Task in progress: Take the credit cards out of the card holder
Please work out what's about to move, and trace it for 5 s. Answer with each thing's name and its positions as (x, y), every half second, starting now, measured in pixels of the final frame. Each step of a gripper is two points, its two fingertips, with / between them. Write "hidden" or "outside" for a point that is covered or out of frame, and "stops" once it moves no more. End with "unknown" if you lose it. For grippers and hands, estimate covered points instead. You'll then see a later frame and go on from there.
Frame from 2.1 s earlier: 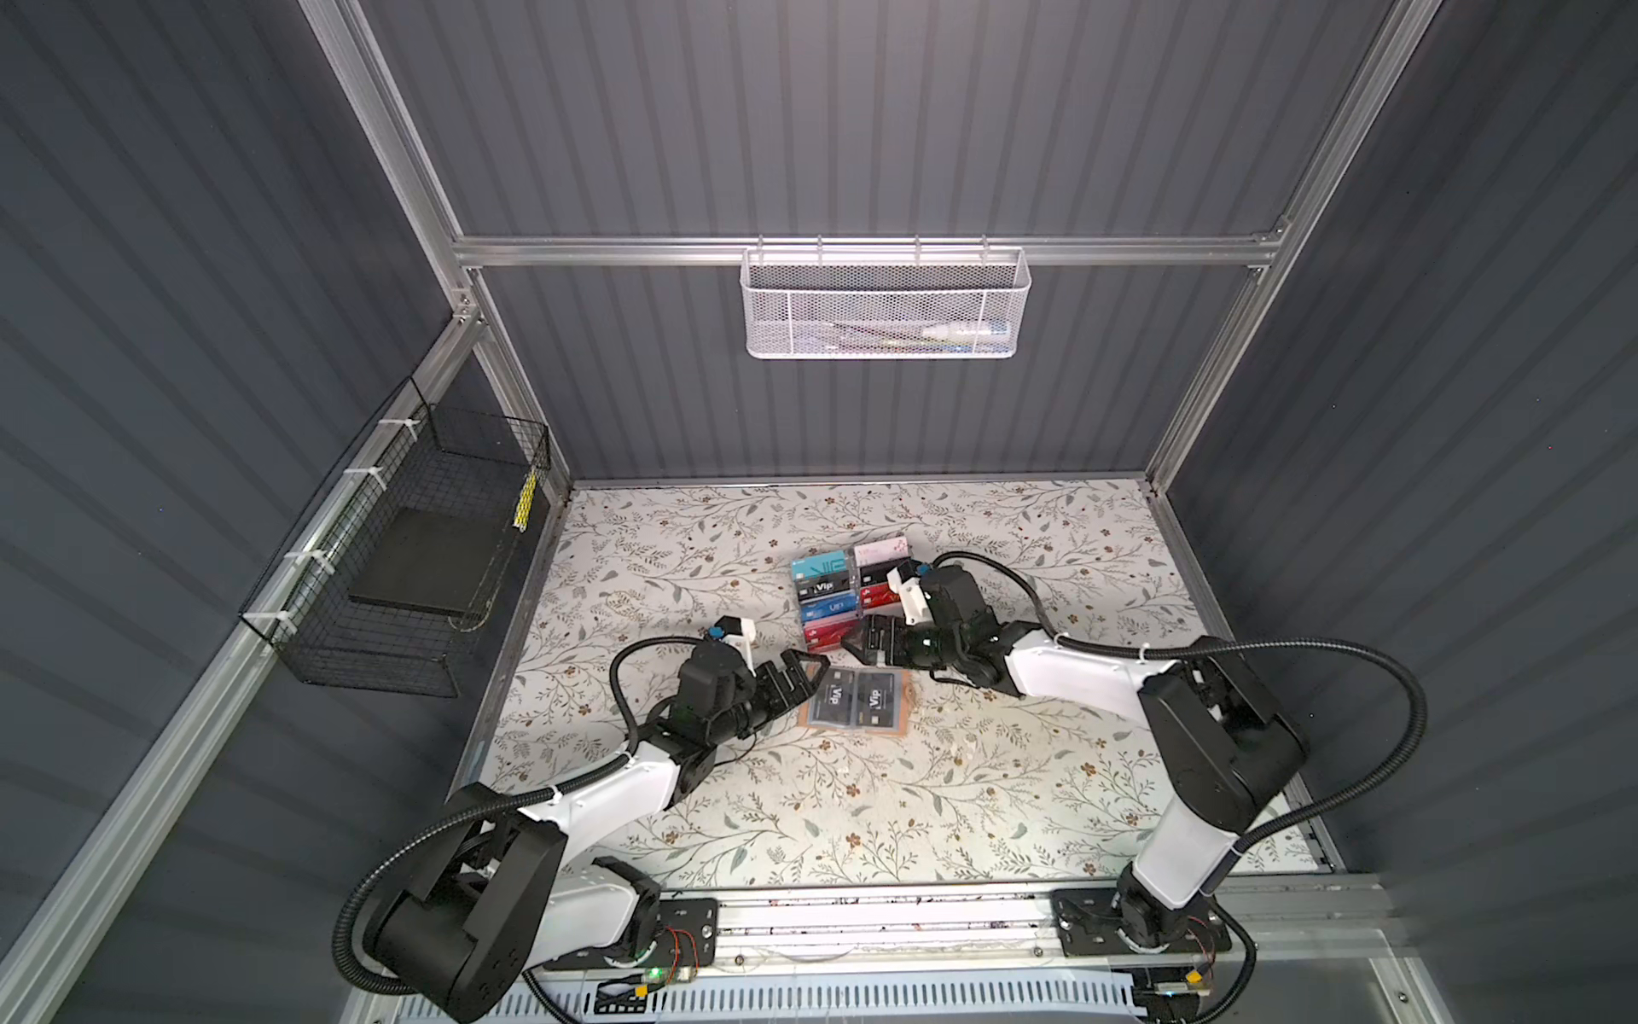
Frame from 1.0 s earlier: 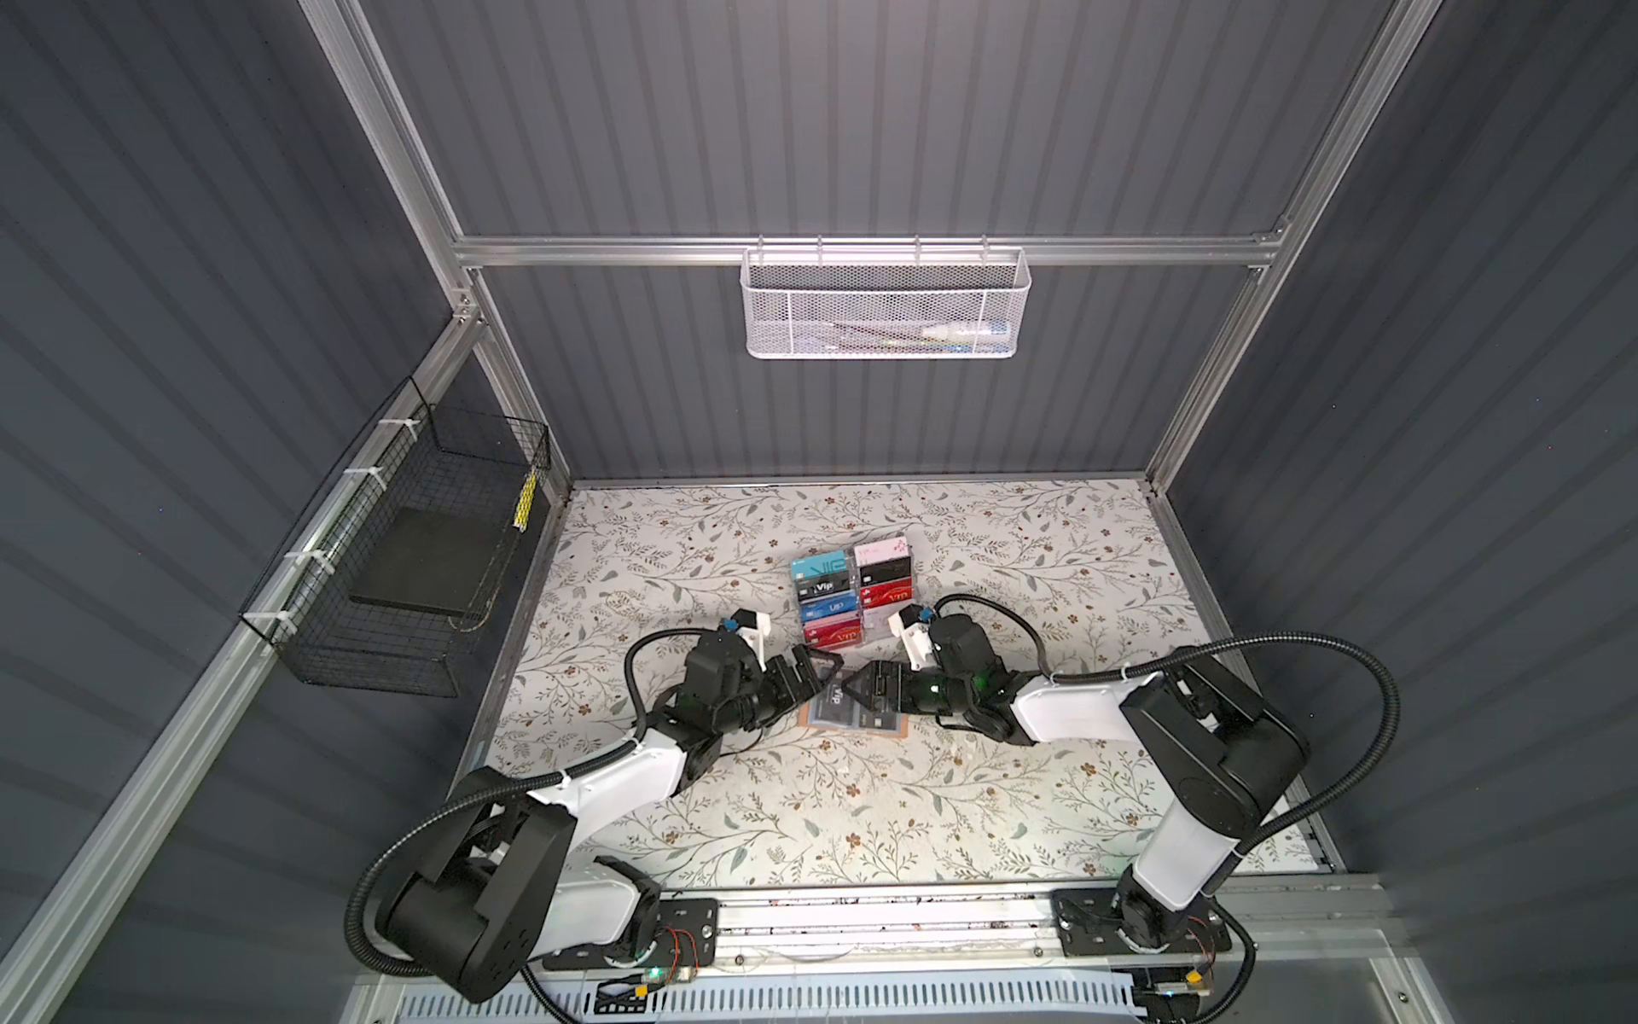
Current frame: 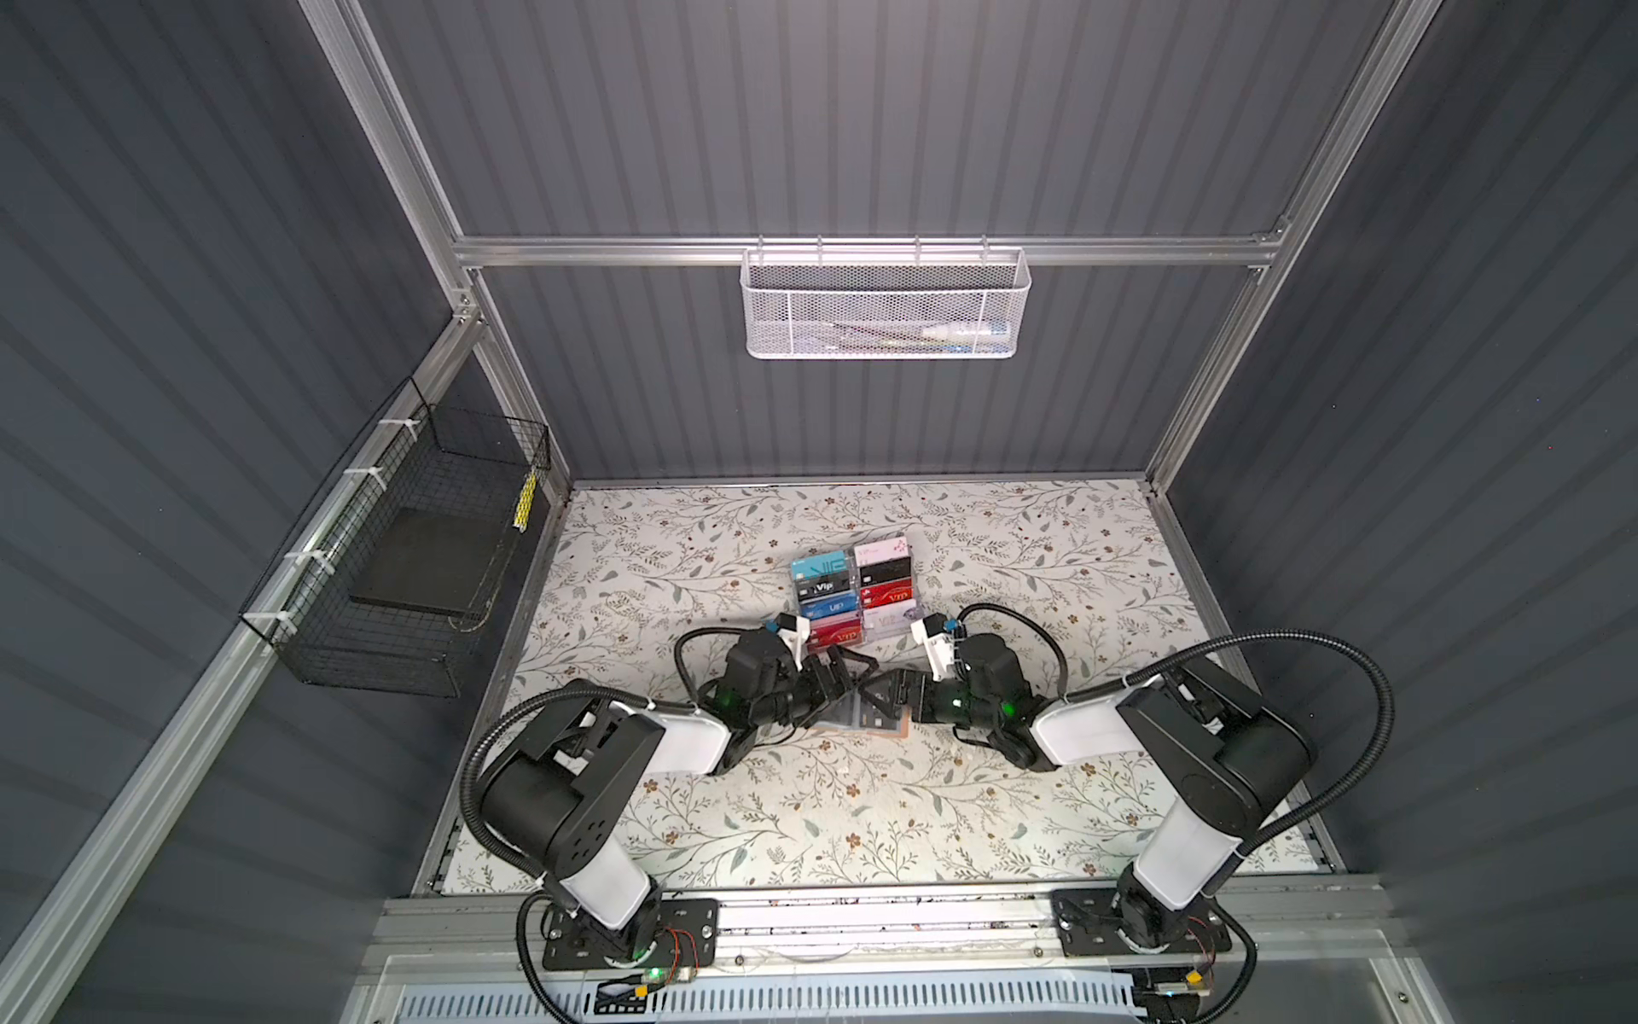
robot's left gripper: (843, 690)/(874, 662) (850, 690)/(878, 661) (855, 690)/(878, 662) (855, 692)/(875, 668) (858, 693)/(876, 669) (860, 694)/(876, 672) (859, 698)/(872, 679) (860, 700)/(871, 684) (862, 704)/(872, 691) stops

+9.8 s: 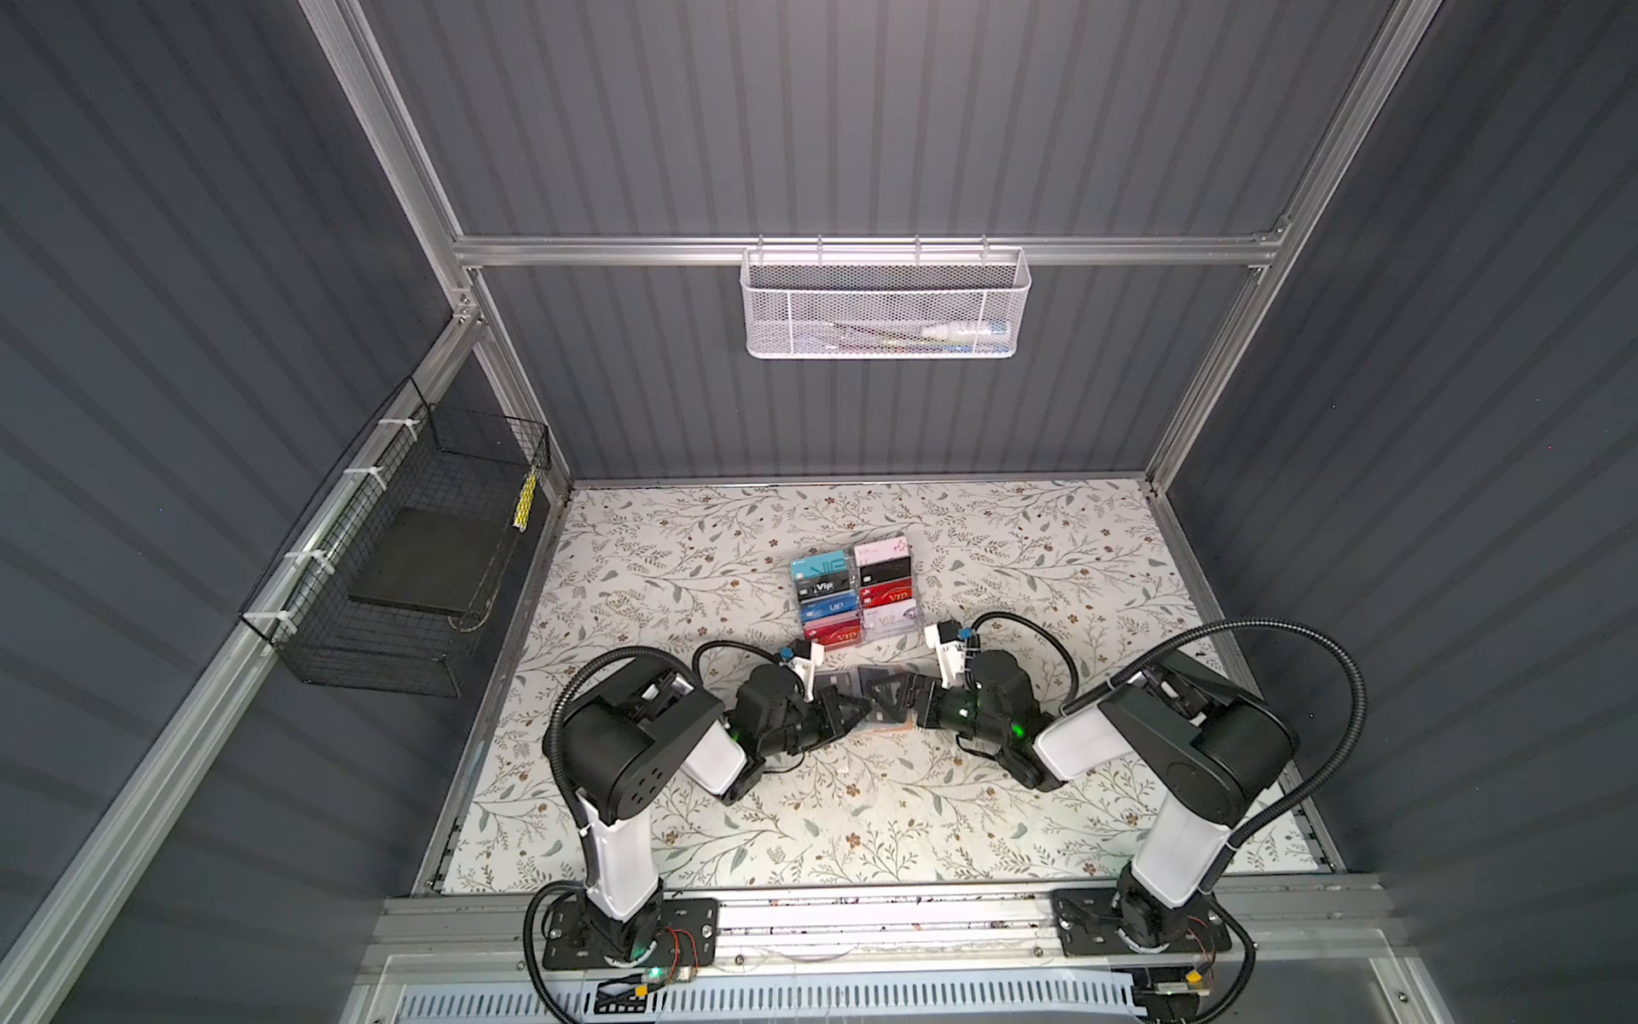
black credit card: (875, 694) (870, 694) (865, 694) (860, 692) (852, 691) (847, 682) (826, 640) (831, 592) (809, 573) (813, 584) (821, 595)
robot's left gripper: (869, 707)/(870, 706) (864, 705)/(866, 705) (862, 702)/(864, 701) (857, 703)/(857, 702) (850, 703)/(851, 702) (839, 692)/(840, 691) (816, 651)/(818, 651) (821, 581)/(822, 582) (806, 561)/(807, 562) (812, 583)/(812, 584) (814, 598)/(814, 600)
robot's right gripper: (867, 689)/(899, 694) (867, 690)/(898, 694) (865, 689)/(897, 694) (865, 689)/(896, 694) (865, 689)/(896, 694) (866, 690)/(898, 695) (877, 704)/(917, 709) (889, 659)/(936, 660) (893, 620)/(945, 616) (907, 633)/(962, 629) (904, 634)/(958, 630)

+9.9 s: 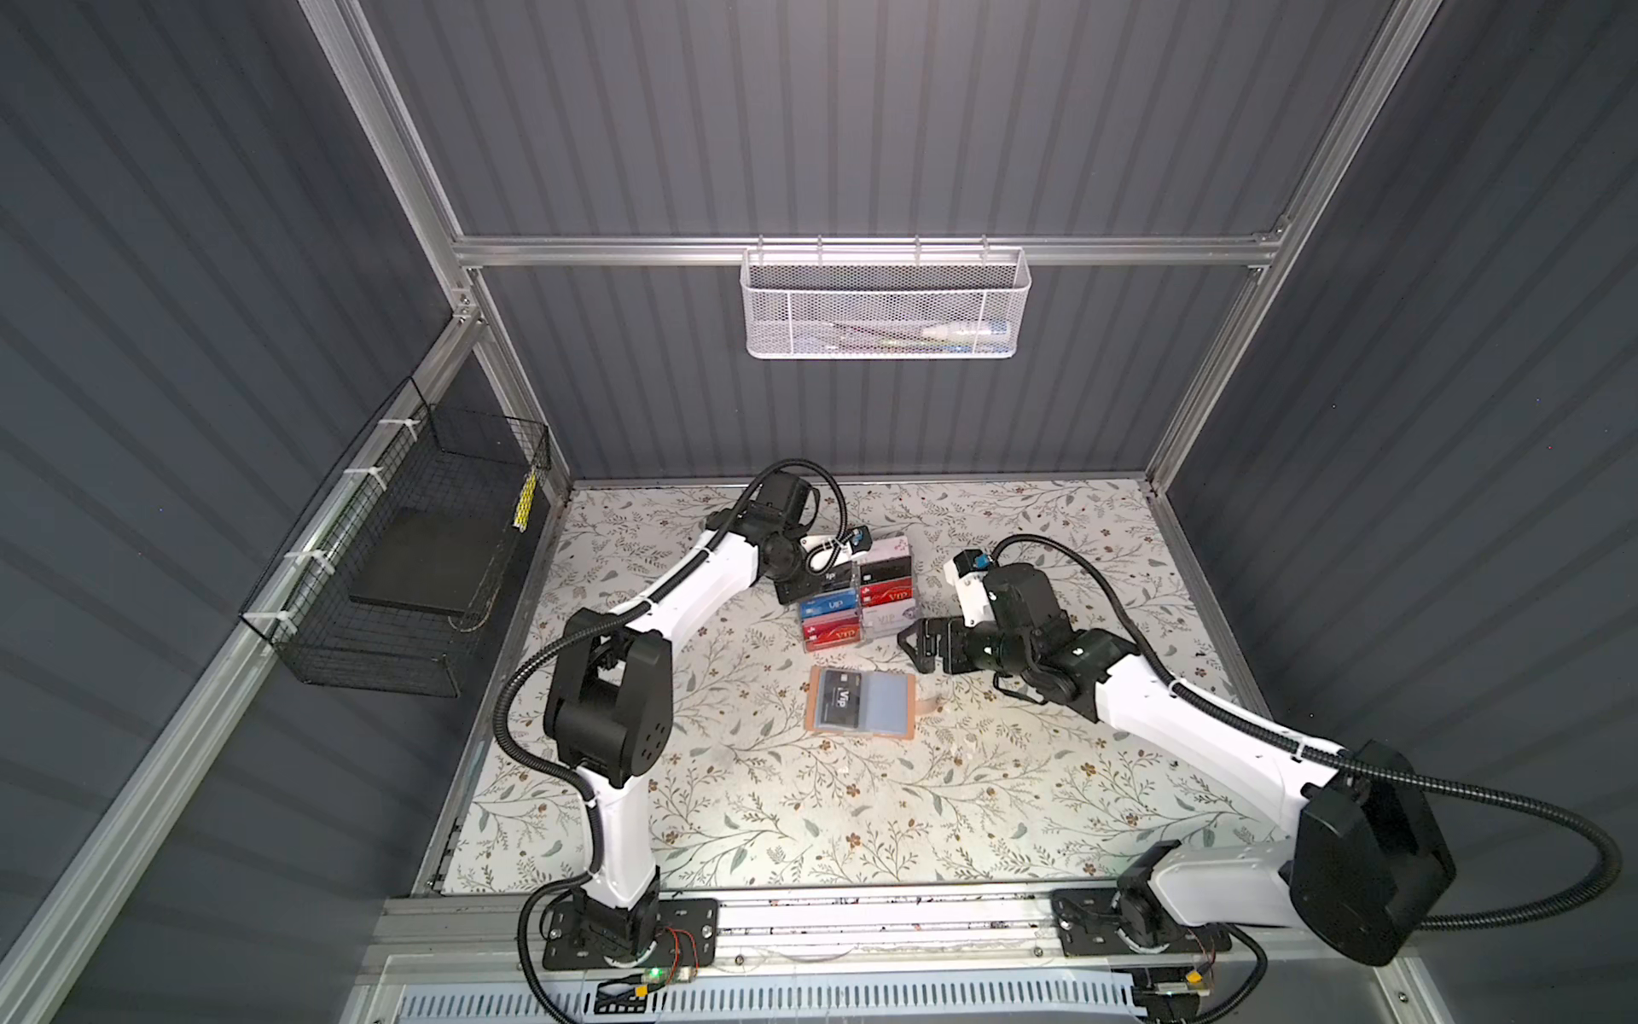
robot's left gripper: (817, 569)/(821, 584) (814, 573)/(820, 593) (821, 570)/(827, 589) (817, 577)/(825, 596) (813, 559)/(823, 580) (779, 518)/(825, 563) (733, 543)/(794, 549) (744, 616)/(795, 603) (744, 642)/(792, 624) (774, 664)/(809, 644) (795, 675)/(817, 648)
robot's right gripper: (900, 637)/(953, 632) (901, 629)/(955, 625) (879, 578)/(935, 583) (866, 560)/(920, 569) (868, 561)/(921, 570) (880, 578)/(933, 588) (885, 605)/(937, 610) (880, 617)/(928, 621) (859, 621)/(906, 623) (865, 639)/(910, 639) (845, 683)/(881, 687)

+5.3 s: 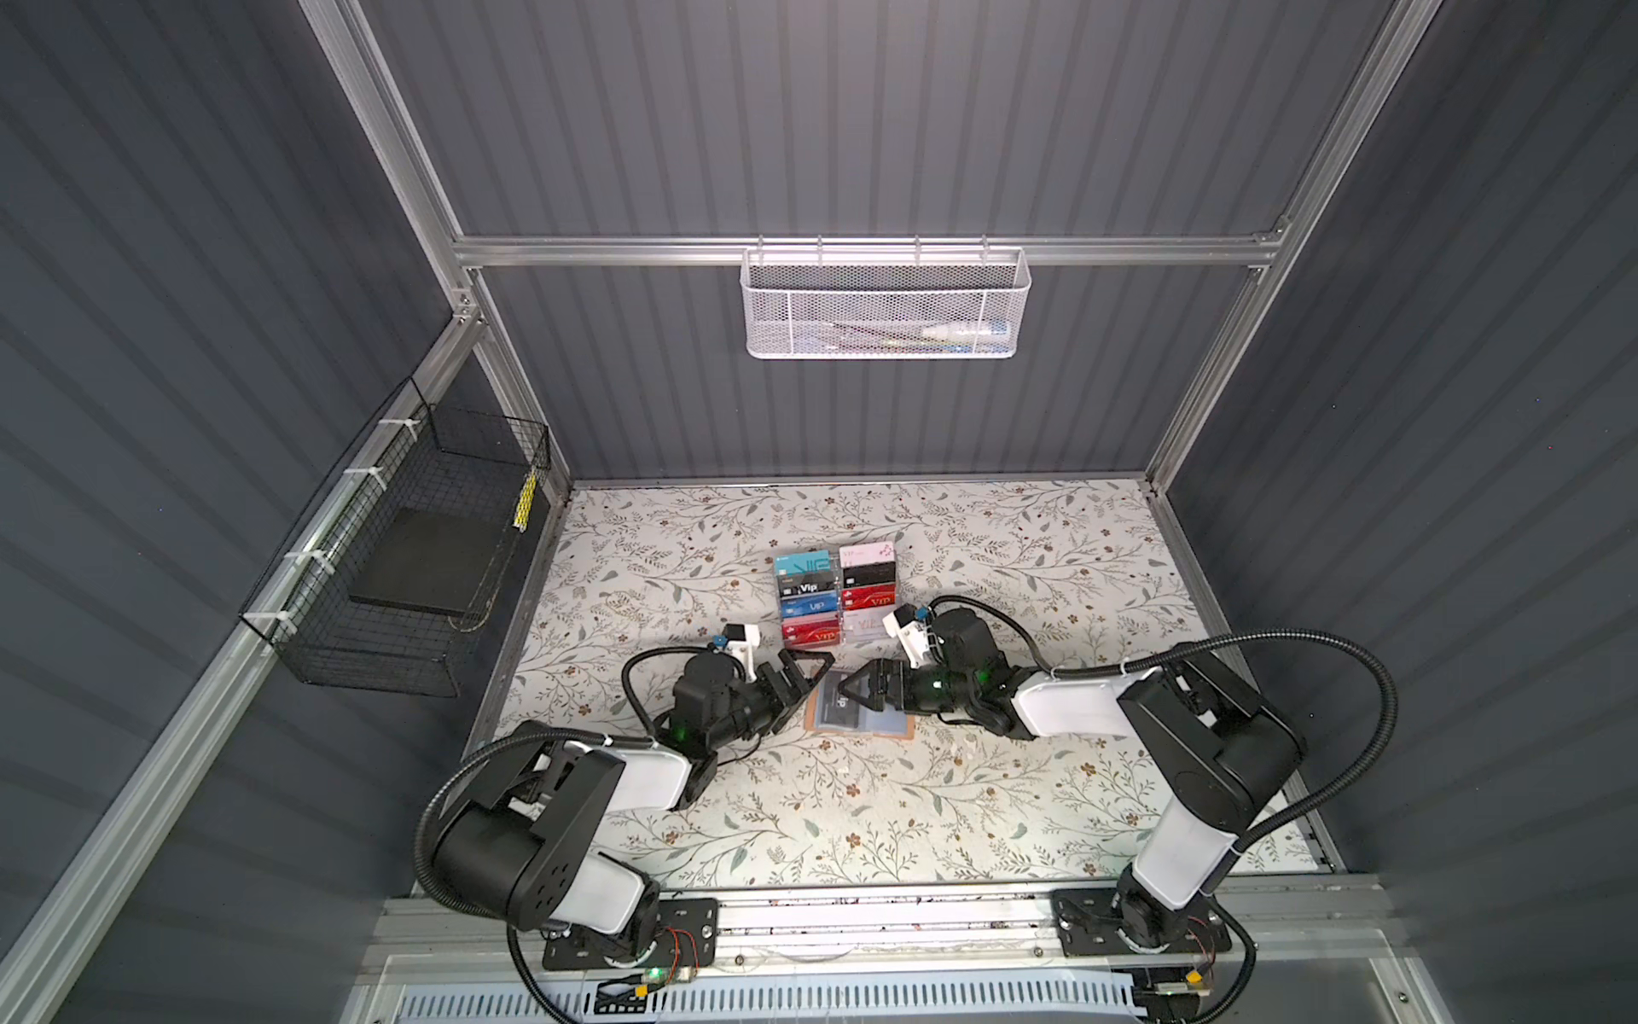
robot's right gripper: (839, 689)/(874, 694) (830, 696)/(864, 700) (826, 691)/(858, 697) (826, 682)/(855, 691) (825, 682)/(853, 691) (827, 688)/(857, 696) (828, 690)/(859, 697) (824, 686)/(852, 695) (823, 682)/(847, 691) (818, 697)/(843, 703) (821, 702)/(839, 706)

